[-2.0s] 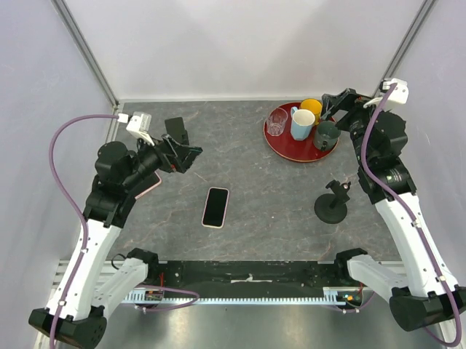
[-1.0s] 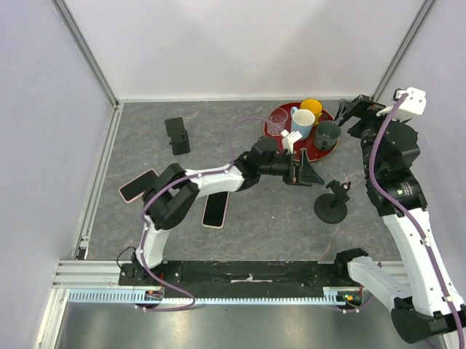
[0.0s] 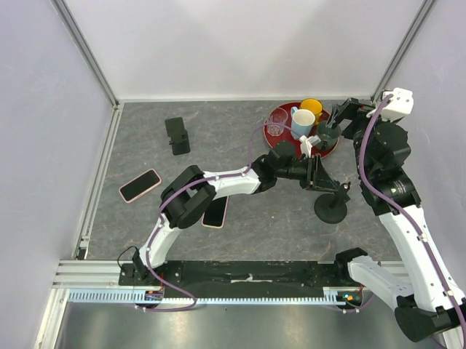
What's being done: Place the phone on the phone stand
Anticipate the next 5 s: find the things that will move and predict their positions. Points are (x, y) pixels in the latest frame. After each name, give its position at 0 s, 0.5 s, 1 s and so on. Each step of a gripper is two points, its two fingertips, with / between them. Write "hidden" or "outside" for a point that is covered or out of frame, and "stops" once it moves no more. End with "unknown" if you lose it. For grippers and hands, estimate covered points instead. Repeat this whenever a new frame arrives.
black round-base phone stand: (332, 202) (300, 186) (267, 163) (235, 139) (235, 139) (237, 139) (239, 142) stops
robot's left gripper: (333, 190)/(338, 189) (286, 168)/(291, 166) (247, 149)/(251, 145) (230, 125)/(234, 121) (228, 124)/(231, 119) (228, 126)/(230, 122) (236, 134)/(239, 128) (229, 139)/(239, 127) (202, 155)/(218, 149) (205, 189)/(226, 192) (208, 195)/(229, 201)
robot's right gripper: (336, 103)/(367, 110) (298, 109)/(325, 109) (252, 125)/(276, 118) (250, 126)/(274, 117) (251, 126)/(274, 117) (252, 125)/(276, 116) (252, 125)/(276, 116) (253, 125)/(276, 115) (254, 124)/(277, 114) (255, 123)/(279, 113) (258, 121)/(282, 112)

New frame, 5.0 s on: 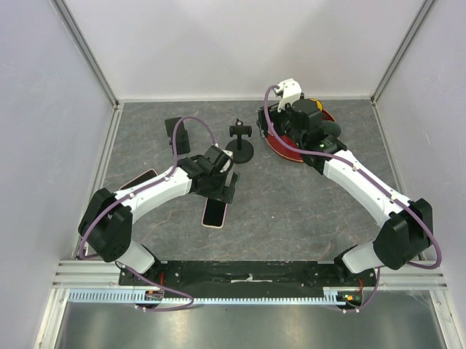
phone in pale pink case: (216, 207) (216, 207) (216, 207) (216, 207) (216, 208) (216, 209) (216, 209) (216, 209) (217, 209) (212, 205) (204, 192)
robot's left gripper: (208, 195)/(230, 201) (201, 204)/(222, 209) (203, 208)/(223, 213) (202, 208)/(224, 213) (208, 208)/(230, 213) (208, 206)/(229, 211) (204, 205)/(226, 212) (205, 209)/(225, 216) (208, 210)/(225, 216) (201, 208)/(218, 213) (192, 197)/(211, 200)
robot's right gripper: (258, 121)/(282, 112) (258, 121)/(282, 111) (257, 121)/(281, 112) (257, 121)/(281, 112) (257, 121)/(281, 112) (257, 122)/(281, 112) (257, 122)/(281, 112) (256, 122)/(281, 112) (255, 124)/(279, 113) (252, 127)/(275, 117) (244, 133)/(265, 123)

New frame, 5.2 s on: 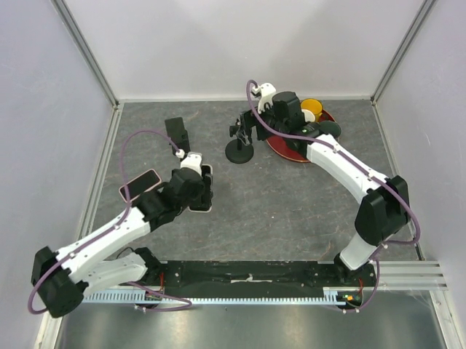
black round-base phone stand: (240, 142) (240, 142) (240, 142) (240, 142) (240, 142) (240, 142) (240, 142) (240, 142) (240, 145) (242, 153) (245, 166)
phone in pale pink case: (201, 188) (199, 173) (194, 165) (191, 163) (229, 146) (261, 133) (274, 129) (273, 133) (273, 138) (269, 148) (265, 155)
robot's left gripper: (191, 190)/(210, 193) (188, 175)/(208, 180) (181, 166)/(202, 172) (179, 165)/(200, 171) (184, 169)/(207, 175) (199, 156)/(214, 156) (221, 134)/(235, 137) (227, 128)/(238, 131) (230, 127)/(237, 129) (232, 133)/(232, 133) (236, 154)/(236, 154)
robot's right gripper: (237, 135)/(257, 124) (202, 149)/(217, 138) (190, 153)/(197, 147) (189, 151)/(190, 150) (208, 149)/(209, 147) (271, 119)/(273, 118) (279, 120)/(281, 119) (277, 122)/(279, 121) (277, 126)/(279, 125) (273, 135)/(274, 134) (267, 146)/(268, 144)

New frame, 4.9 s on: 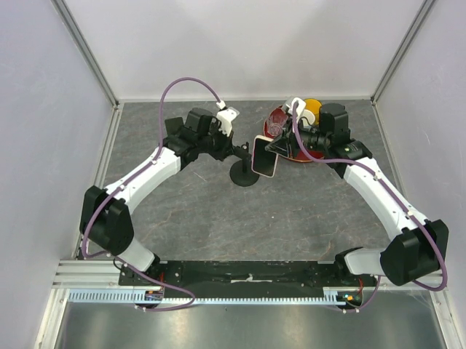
phone in pale pink case: (265, 156) (266, 153) (241, 168) (234, 167) (237, 160) (238, 156) (241, 159) (250, 158) (268, 149) (267, 150) (265, 152)
robot's left gripper: (234, 151)/(234, 151) (227, 155)/(235, 161) (211, 153)/(221, 158) (204, 148)/(216, 153) (202, 147)/(214, 151) (213, 152)/(221, 155) (217, 152)/(224, 154) (229, 156)/(235, 158) (233, 155)/(239, 158) stops
robot's right gripper: (266, 146)/(268, 144) (267, 144)/(268, 142) (238, 163)/(238, 160) (231, 159)/(231, 157) (240, 152)/(241, 150) (240, 148)/(241, 146) (242, 150)/(243, 147) (248, 156)/(248, 153) (271, 143)/(272, 140) stops

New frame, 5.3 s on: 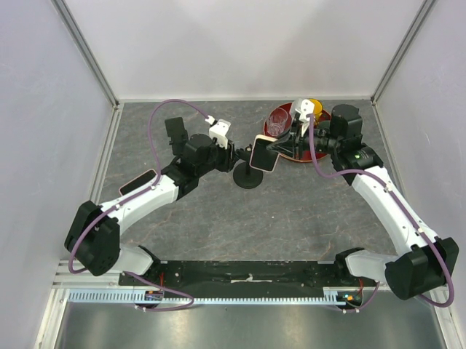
black round-base phone stand: (248, 168) (248, 168) (247, 169) (246, 175) (245, 178) (245, 179) (244, 177) (241, 174) (239, 175) (237, 175) (231, 173)
phone in pale pink case: (264, 153) (259, 159) (245, 170) (235, 174) (229, 176) (230, 176) (233, 173) (235, 170) (238, 170) (234, 168) (227, 165)
robot's left gripper: (232, 153)/(239, 156) (237, 153)/(237, 153) (235, 157)/(235, 157) (233, 160)/(233, 160) (233, 164)/(233, 164) (232, 165)/(232, 165) (232, 161)/(232, 161) (224, 157)/(224, 157) (226, 159)/(226, 159) (228, 156)/(228, 156) (212, 155)/(212, 155)
robot's right gripper: (267, 145)/(268, 143) (261, 151)/(261, 148) (244, 162)/(245, 160) (238, 165)/(238, 162) (230, 169)/(229, 167) (228, 168)/(228, 166) (235, 165)/(235, 163) (239, 163)/(240, 160) (245, 166)/(247, 163) (252, 161)/(253, 158) (236, 157)/(239, 154)

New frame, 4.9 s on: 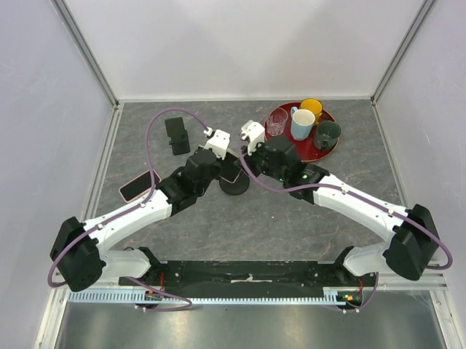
black round-base phone stand: (234, 174) (229, 176) (226, 181) (224, 182) (246, 154) (246, 154) (245, 159) stops
phone in pale pink case: (230, 167) (222, 167) (217, 172) (215, 176) (237, 143) stops
robot's left gripper: (216, 156)/(216, 156) (206, 156)/(206, 156) (203, 164)/(203, 164) (201, 171)/(202, 172) (175, 183)/(185, 181) (201, 168)/(215, 170) (207, 146)/(219, 149) (210, 153)/(221, 158) (210, 157)/(220, 161) stops
robot's right gripper: (239, 159)/(242, 157) (230, 153)/(233, 151) (224, 158)/(227, 155) (222, 162)/(224, 160) (244, 135)/(247, 133) (238, 143)/(240, 140) (243, 143)/(244, 141) (247, 141)/(248, 139) (250, 155)/(261, 149) (248, 145)/(256, 137) (241, 139)/(242, 138)

